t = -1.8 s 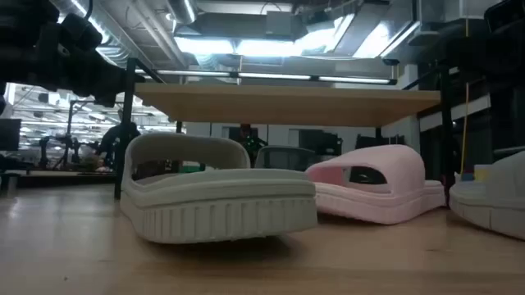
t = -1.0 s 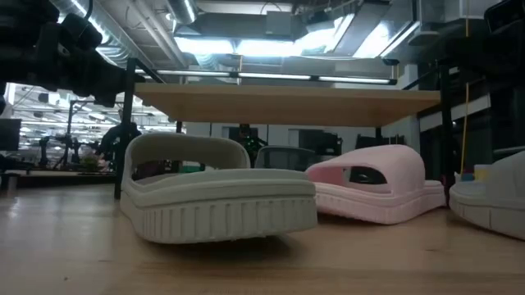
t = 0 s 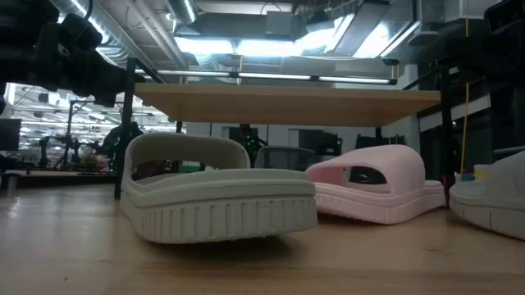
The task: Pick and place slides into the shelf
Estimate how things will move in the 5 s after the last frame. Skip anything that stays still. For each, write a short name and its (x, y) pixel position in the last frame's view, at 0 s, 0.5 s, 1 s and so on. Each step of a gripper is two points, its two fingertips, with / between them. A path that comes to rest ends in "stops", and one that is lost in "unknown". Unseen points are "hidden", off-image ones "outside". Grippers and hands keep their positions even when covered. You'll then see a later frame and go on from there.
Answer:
robot's left gripper: (144, 81)/(144, 81) (144, 81)/(144, 81) (144, 81)/(144, 81) (144, 81)/(144, 81) (144, 81)/(144, 81) (145, 79)/(145, 79) (120, 38)/(120, 38) (126, 52)/(126, 52) (127, 52)/(127, 52) (133, 56)/(133, 56) (132, 41)/(132, 41)
robot's right gripper: (446, 30)/(443, 31) (446, 30)/(443, 31) (446, 30)/(443, 31) (446, 30)/(443, 31) (446, 30)/(443, 31) (446, 30)/(443, 31) (445, 15)/(443, 16) (471, 22)/(467, 24) (471, 22)/(467, 24) (471, 22)/(467, 23) (472, 3)/(468, 5)

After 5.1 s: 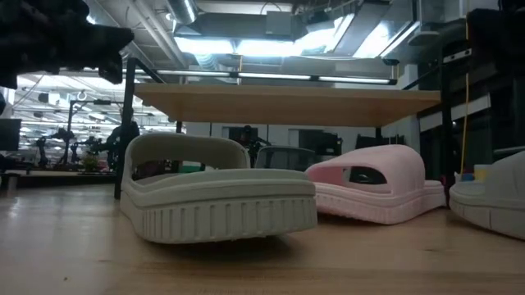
robot's left gripper: (131, 32)/(131, 32) outside outside outside outside outside outside stops

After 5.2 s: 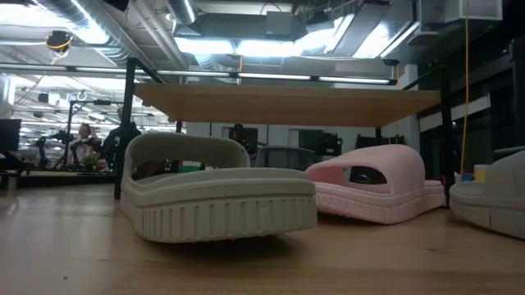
beige slide sandal: (502, 195) (502, 195) (502, 195) (502, 195) (502, 195) (502, 195) (501, 196) (501, 197) (500, 197) (495, 102) (379, 5)

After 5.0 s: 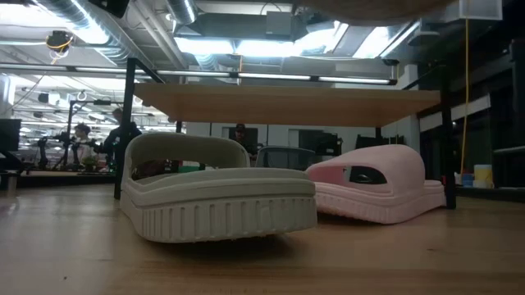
beige slide sandal: (379, 5) (333, 10) (287, 15) (338, 18) (380, 29) (378, 44) (377, 49) (379, 56) (382, 55) (384, 64) (383, 66)
robot's left gripper: outside outside outside outside outside outside outside outside (143, 2)/(143, 2) stops
robot's right gripper: outside outside outside outside (372, 11)/(372, 10) (366, 33)/(367, 33) (363, 38)/(363, 37) (365, 50)/(365, 49) (366, 52)/(366, 52) (365, 63)/(365, 62) (365, 63)/(366, 63)

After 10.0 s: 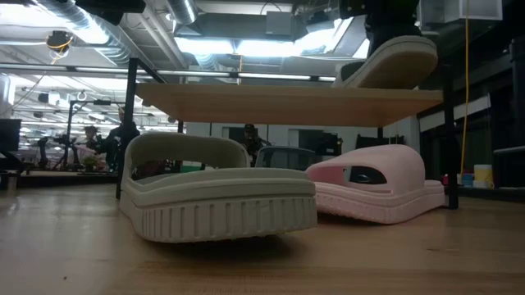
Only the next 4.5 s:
robot's right gripper: (367, 62)/(367, 61) (370, 65)/(369, 64) (368, 66)/(368, 63) (367, 65)/(367, 62) (366, 67)/(366, 64) (369, 68)/(368, 66) (369, 71)/(369, 66) (371, 74)/(370, 66) (371, 74)/(370, 66) (357, 45)/(359, 41)

